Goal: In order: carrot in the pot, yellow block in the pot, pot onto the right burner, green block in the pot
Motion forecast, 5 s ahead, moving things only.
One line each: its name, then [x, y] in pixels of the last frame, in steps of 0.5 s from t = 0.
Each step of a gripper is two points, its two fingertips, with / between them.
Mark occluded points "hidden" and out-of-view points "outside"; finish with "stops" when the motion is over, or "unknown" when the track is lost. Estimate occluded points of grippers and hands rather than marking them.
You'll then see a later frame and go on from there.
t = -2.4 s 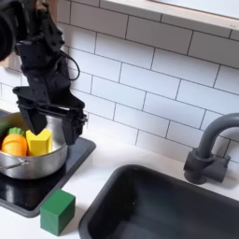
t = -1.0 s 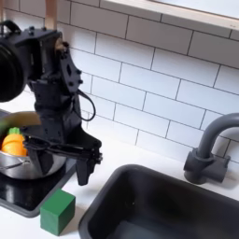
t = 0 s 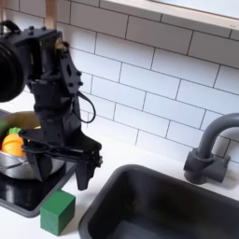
gripper: [51, 171]/[84, 177] [57, 180]/[90, 189] [59, 189]/[92, 198] [52, 188]/[85, 198] [52, 188]/[85, 198] [53, 187]/[85, 196] [54, 184]/[87, 193] [53, 187]/[86, 197] [49, 197]/[81, 207] [47, 200]/[78, 211] [43, 204]/[74, 215]

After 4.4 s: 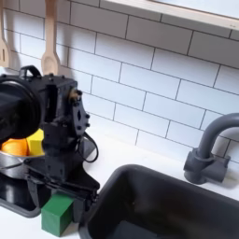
green block: [59, 213] [59, 213] [59, 213] [59, 213] [58, 214] [55, 216] [63, 205] [80, 198] [97, 201] [104, 193] [108, 188]
gripper: [47, 200]/[78, 210] [43, 204]/[74, 216] [44, 205]/[75, 216] [45, 206]/[76, 219] [53, 212]/[71, 219] [53, 214]/[69, 219] [58, 201]/[74, 207] [80, 194]/[95, 199] [97, 196]/[112, 200] [105, 190]/[120, 194] [118, 197]/[133, 200]

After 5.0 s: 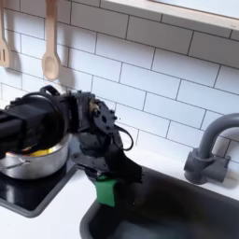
green block: [108, 188] [119, 217] [115, 226] [115, 223] [108, 217] [108, 199] [109, 172] [105, 142] [89, 121] [57, 112] [25, 103]
gripper: [118, 197]/[133, 200] [128, 216]/[143, 219] [116, 220]/[131, 224] [114, 220]/[129, 224] [110, 208]/[125, 213] [112, 192]/[128, 196] [113, 162]/[129, 166] [108, 133]/[124, 137] [100, 109]/[116, 111] [71, 101]/[87, 103] [31, 98]/[47, 99]

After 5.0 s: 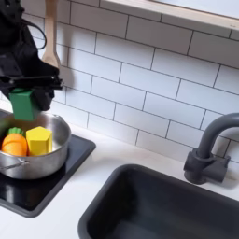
green block: [25, 103] [28, 113] [31, 122] [31, 132] [31, 140] [33, 145] [35, 149] [37, 152] stops
gripper: [31, 98]/[47, 99] [26, 112]/[42, 114] [33, 116]/[48, 118] [33, 126]/[48, 128] [33, 134]/[49, 135] [29, 139]/[57, 142] [28, 124]/[57, 128] [26, 87]/[57, 93] [9, 61]/[44, 66] outside/[14, 48] outside

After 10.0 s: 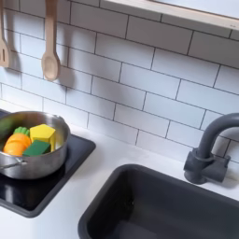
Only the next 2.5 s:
gripper: outside outside outside outside outside outside/[5, 23]

